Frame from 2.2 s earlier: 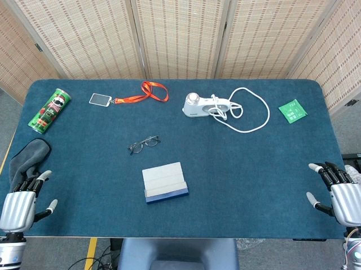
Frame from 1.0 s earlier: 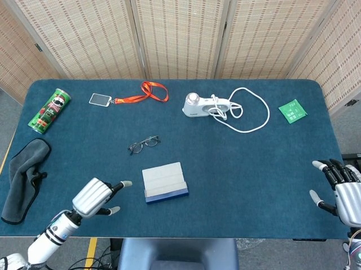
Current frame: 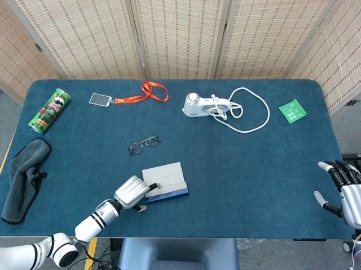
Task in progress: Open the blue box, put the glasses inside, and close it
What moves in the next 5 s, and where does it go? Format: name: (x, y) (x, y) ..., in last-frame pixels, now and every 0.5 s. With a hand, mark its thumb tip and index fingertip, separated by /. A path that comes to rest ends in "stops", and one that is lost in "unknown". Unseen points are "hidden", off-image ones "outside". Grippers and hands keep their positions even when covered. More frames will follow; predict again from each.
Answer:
blue glasses box: (165, 183) (163, 183) (156, 184) (150, 176) (151, 176) (153, 180) (156, 186) (155, 187) (152, 189) (141, 197) (142, 195)
left robot hand: (146, 208)/(159, 186) (137, 209)/(148, 190) (139, 205)/(144, 190) (143, 199)/(145, 188) (144, 196)/(146, 189) (154, 198)/(157, 193) (164, 190)/(169, 178) (163, 181)/(169, 169) (158, 177)/(164, 169) (138, 180)/(142, 172) (139, 190)/(151, 172)

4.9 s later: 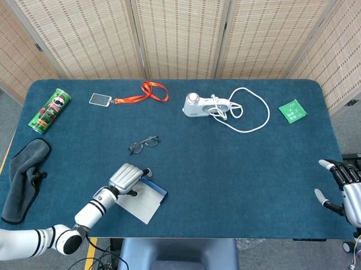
blue glasses box: (141, 197) (144, 187) (142, 180) (140, 175) stops
dark-framed glasses: (144, 145) (144, 145) (144, 145) (144, 145) (144, 145) (144, 145) (144, 145) (144, 144) (146, 145) (147, 141) (142, 161)
left robot hand: (138, 192)/(150, 174) (144, 179)/(152, 163) (140, 172)/(149, 153) (138, 168)/(148, 144) (142, 157)/(146, 139) (141, 146)/(140, 134) (142, 145)/(142, 138) (141, 145)/(140, 138) (143, 145)/(143, 140) (144, 141)/(143, 135) (139, 159)/(139, 154)
right robot hand: (316, 190)/(320, 161) (318, 190)/(323, 161) (318, 190)/(323, 161) (319, 190)/(324, 162) (322, 191)/(327, 163) (324, 192)/(330, 163) (325, 192)/(331, 163) (328, 193)/(334, 164) (328, 194)/(335, 164) (324, 191)/(329, 163) (319, 189)/(324, 160)

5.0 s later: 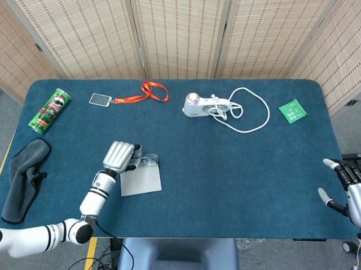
dark-framed glasses: (142, 161) (143, 175) (140, 174) (140, 173) (139, 170) (137, 167) (136, 167) (137, 167) (138, 168) stops
left robot hand: (139, 159)/(139, 154) (137, 177)/(140, 168) (136, 174)/(138, 167) (134, 178)/(143, 150) (136, 172)/(144, 146) (134, 167)/(139, 144) (130, 165)/(133, 143) (127, 164)/(130, 142) (129, 167)/(133, 144) (129, 167)/(133, 144) (133, 170)/(138, 149)

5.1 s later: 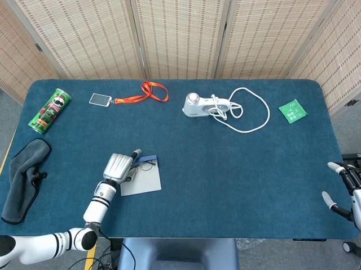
blue glasses box: (139, 175) (138, 175) (137, 175) (137, 175) (137, 175) (137, 175) (137, 175) (137, 175) (138, 172) (140, 167) (144, 160)
dark-framed glasses: (139, 169) (137, 168) (135, 167) (135, 167) (135, 167) (135, 167) (135, 166) (135, 166) (137, 163) (140, 158) (144, 155)
left robot hand: (134, 170)/(139, 151) (131, 168)/(136, 147) (129, 167)/(133, 145) (127, 174)/(133, 151) (123, 194)/(130, 169) (124, 197)/(131, 173) (124, 196)/(130, 173) (124, 196)/(130, 172) (123, 192)/(128, 169) (123, 183)/(125, 162) (127, 171)/(128, 153)

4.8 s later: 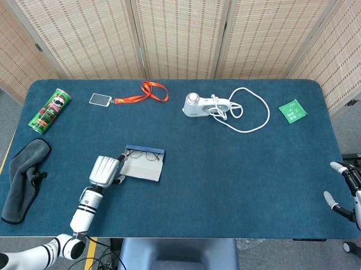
blue glasses box: (143, 163) (145, 157) (144, 158) (139, 163) (122, 177) (121, 169) (116, 164) stops
dark-framed glasses: (143, 155) (144, 155) (143, 156) (138, 159) (122, 174) (121, 169) hidden hidden hidden hidden hidden
left robot hand: (124, 177)/(126, 157) (132, 165)/(133, 151) (140, 167)/(140, 158) (132, 174)/(132, 166) (115, 188)/(115, 180) (118, 175)/(118, 168) (113, 165)/(115, 156) (107, 163)/(109, 146) (108, 169)/(111, 149) (114, 172)/(118, 153) (114, 171)/(118, 146)

